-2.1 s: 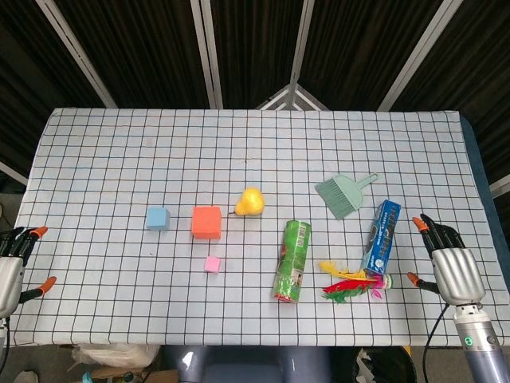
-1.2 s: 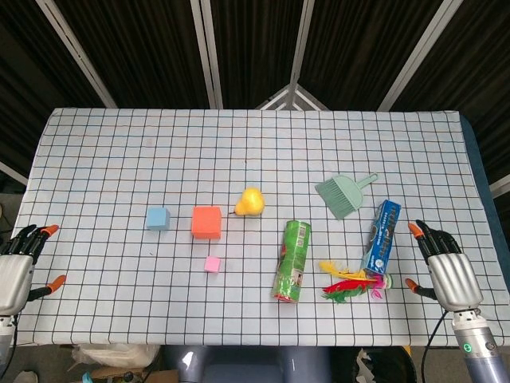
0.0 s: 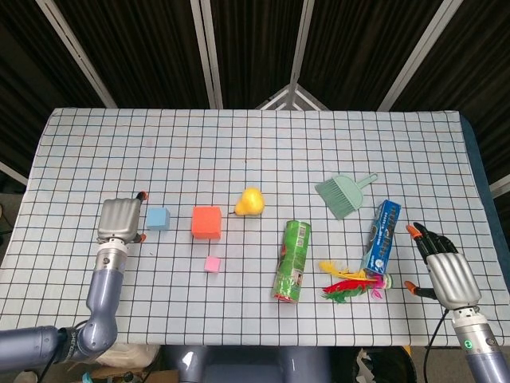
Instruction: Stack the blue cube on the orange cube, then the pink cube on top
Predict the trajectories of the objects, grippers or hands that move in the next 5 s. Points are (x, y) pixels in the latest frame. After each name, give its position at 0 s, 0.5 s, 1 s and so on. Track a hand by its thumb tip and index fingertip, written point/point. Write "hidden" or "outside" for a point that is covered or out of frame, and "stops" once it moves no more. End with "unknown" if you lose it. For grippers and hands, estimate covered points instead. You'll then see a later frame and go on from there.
blue cube: (158, 219) (158, 219) (158, 219) (158, 219) (158, 219) (161, 217) (166, 212) (187, 217) (199, 218) stops
left robot hand: (144, 237)/(146, 196) (143, 233)/(144, 196) (154, 235)/(155, 199) (158, 236)/(160, 203) (157, 233)/(160, 205) (159, 229)/(162, 203) (162, 225)/(164, 198) (182, 229)/(186, 202) (194, 231)/(198, 203) stops

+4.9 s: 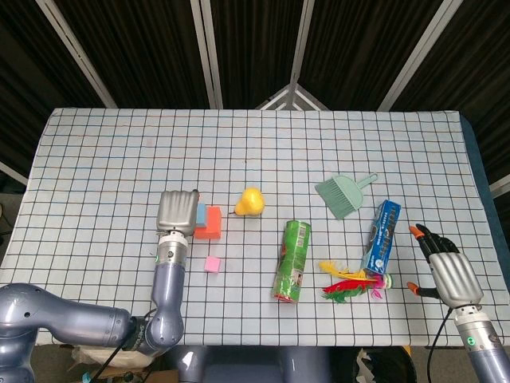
left robot hand: (192, 228)/(197, 200) (194, 228)/(198, 200) (197, 229)/(201, 201) (198, 231)/(204, 196) (198, 235)/(206, 187) (184, 247)/(190, 206) (179, 270)/(187, 236) (192, 277)/(200, 247) (205, 276)/(213, 250) (209, 274)/(217, 252) (209, 273)/(215, 254)

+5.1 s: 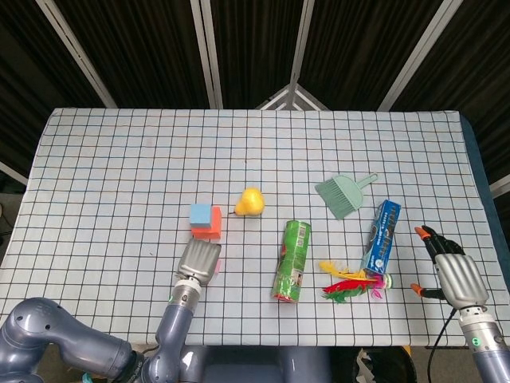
pink cube: (212, 264) (211, 264) (212, 257) (207, 238) (197, 219) (191, 211) (195, 210) stops
left robot hand: (209, 273)/(215, 255) (207, 273)/(213, 255) (207, 266)/(214, 247) (202, 249)/(207, 226) (193, 230)/(197, 206) (188, 222)/(193, 199) (191, 220)/(196, 199) (192, 221)/(199, 192) (193, 223)/(202, 181) (190, 220)/(196, 175) (108, 250)/(108, 203)

